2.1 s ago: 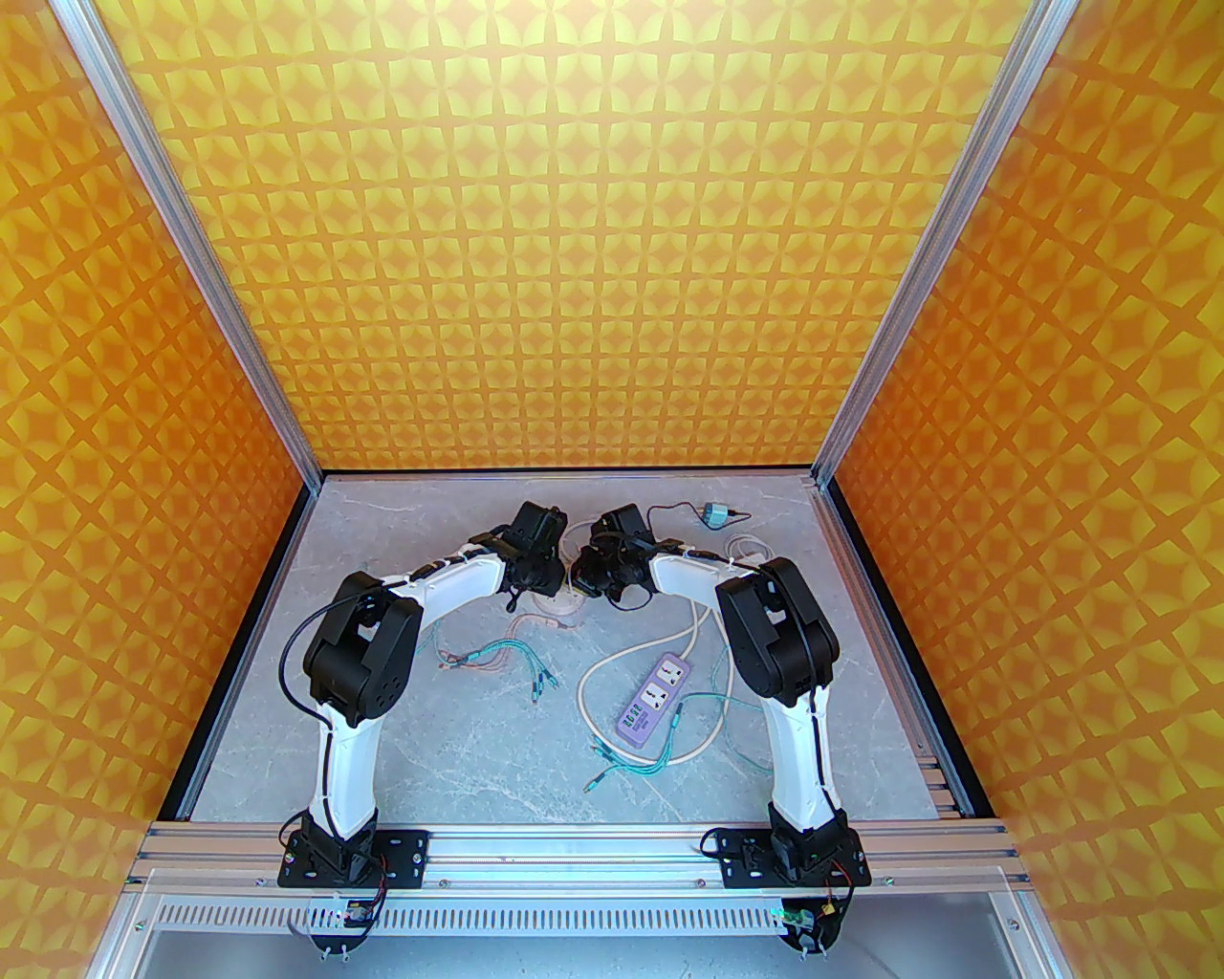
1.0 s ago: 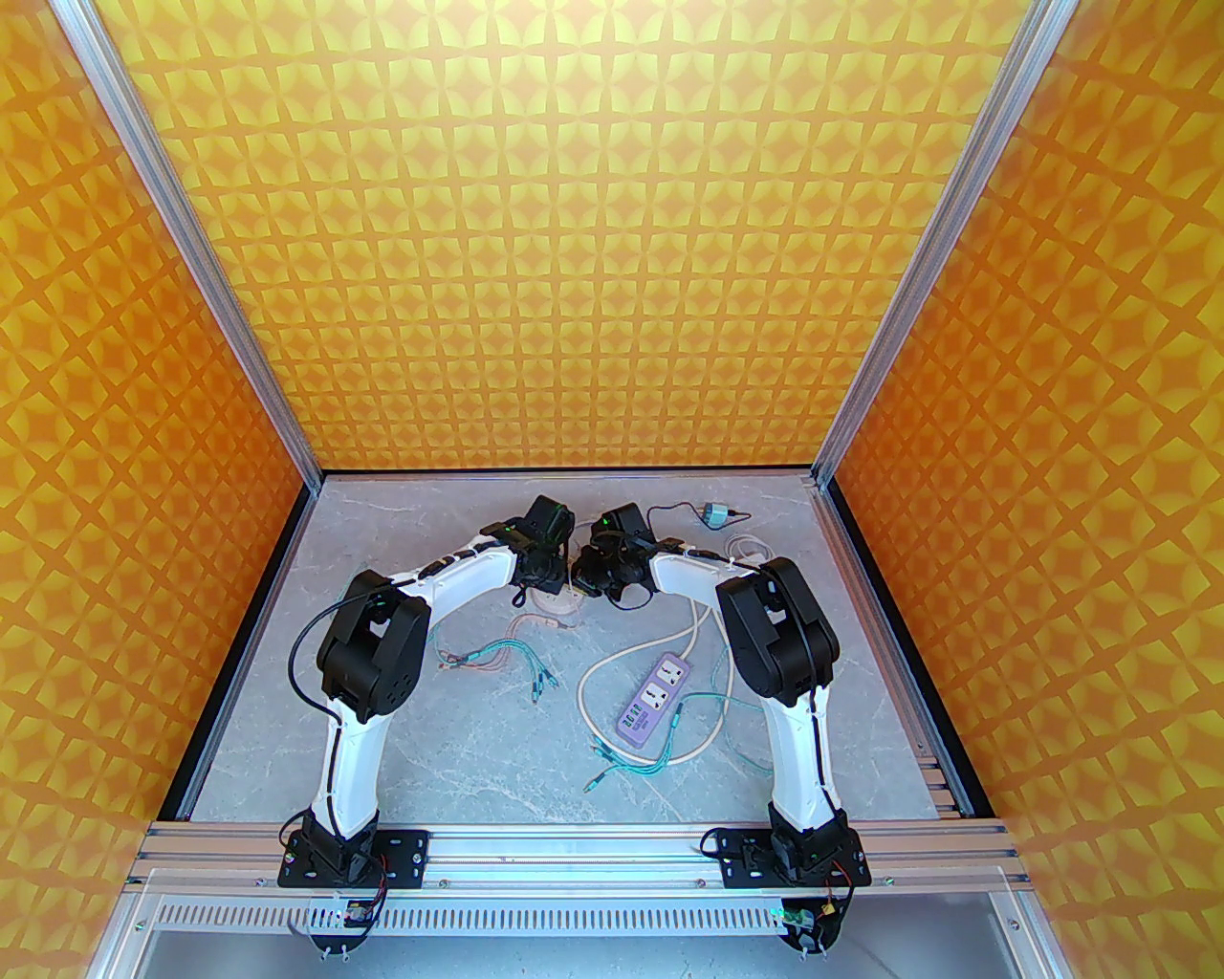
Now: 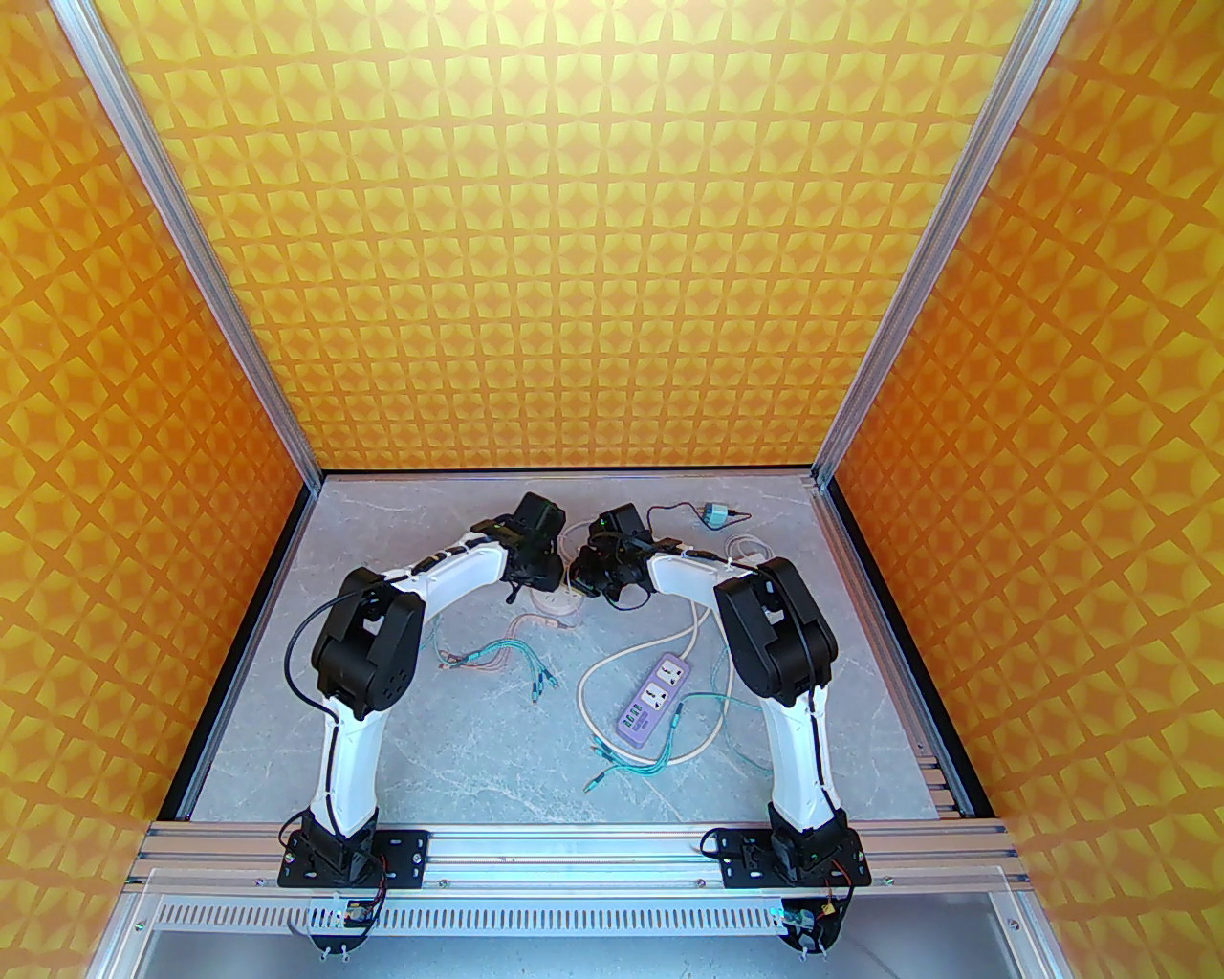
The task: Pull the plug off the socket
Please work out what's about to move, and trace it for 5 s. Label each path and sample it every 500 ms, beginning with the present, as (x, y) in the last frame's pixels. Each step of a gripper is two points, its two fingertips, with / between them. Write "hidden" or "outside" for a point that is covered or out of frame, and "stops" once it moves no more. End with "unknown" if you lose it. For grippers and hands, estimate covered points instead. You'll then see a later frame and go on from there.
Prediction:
pink charging cable: (524, 621) (524, 621) (524, 621) (524, 621) (524, 619) (523, 613) (521, 609) (519, 606) (517, 604) (511, 601) (500, 590)
left gripper: (558, 566)/(549, 585) (562, 564)/(552, 583) (560, 564)/(551, 583) (558, 563)/(548, 582) (566, 561)/(556, 580) (547, 546)/(538, 567) (522, 541)/(513, 562) (499, 541)/(491, 561) stops
right gripper: (568, 581)/(570, 572) (570, 579)/(571, 570) (568, 579)/(570, 570) (566, 579)/(568, 570) (567, 579)/(569, 570) (567, 579)/(569, 570) (569, 573)/(571, 563) (572, 564)/(574, 553) (552, 559)/(553, 548) (519, 539)/(521, 530) (497, 511)/(499, 503)

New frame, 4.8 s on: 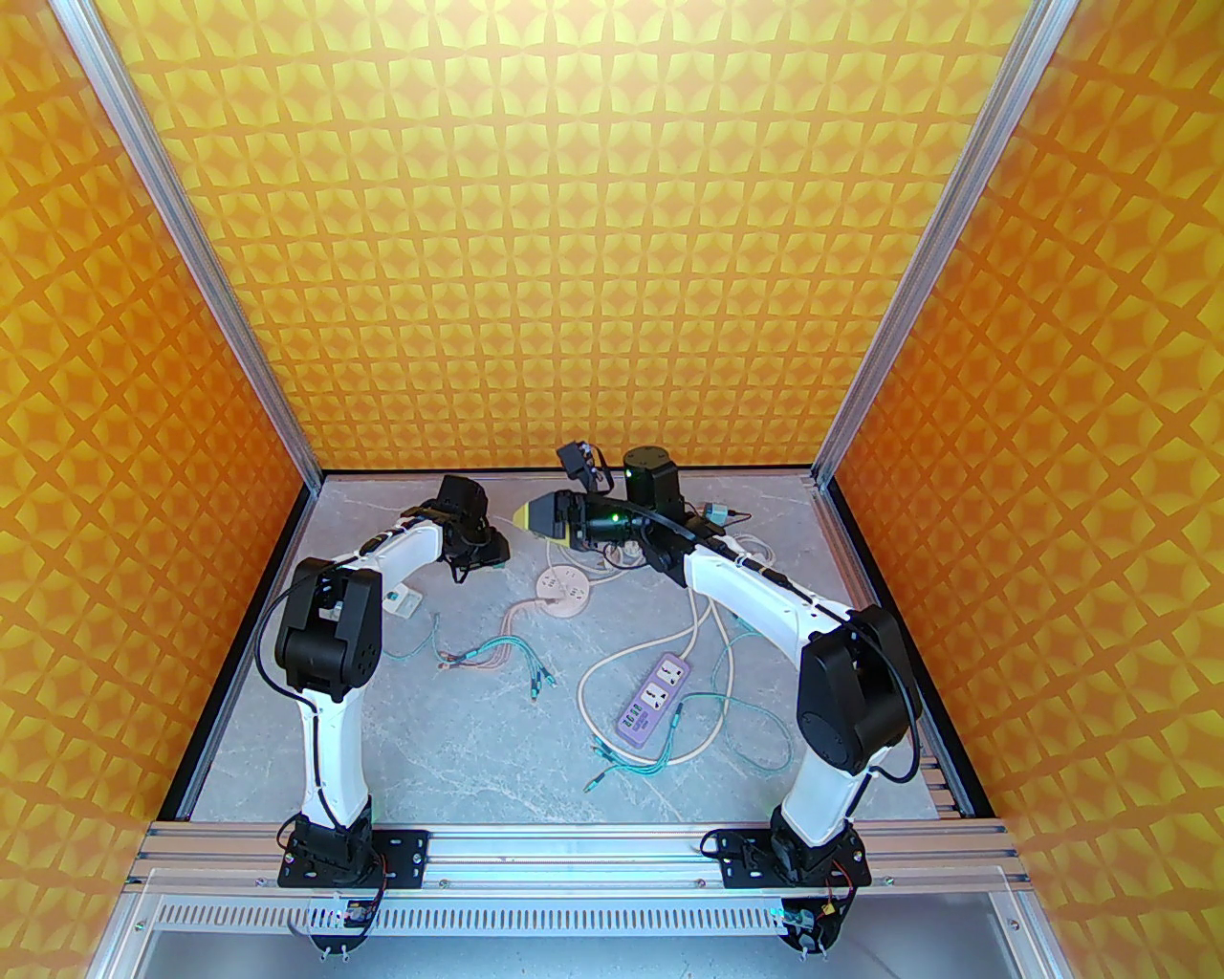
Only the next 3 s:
green plug adapter: (497, 556) (497, 555) hidden (463, 560) (464, 563) stops
pink charging cable: (507, 597) (492, 580) (488, 568) (489, 579) stops
left gripper: (505, 543)/(495, 562) (500, 527)/(491, 547) (480, 476)/(471, 497) (480, 505)/(467, 523) (443, 545)/(446, 555) (381, 593)/(415, 590) (344, 621)/(396, 612)
right gripper: (513, 522)/(514, 514) (485, 514)/(487, 506) (504, 573)/(506, 562) (546, 560)/(549, 544) (606, 560)/(631, 550) (678, 570)/(739, 571) (721, 576)/(803, 583)

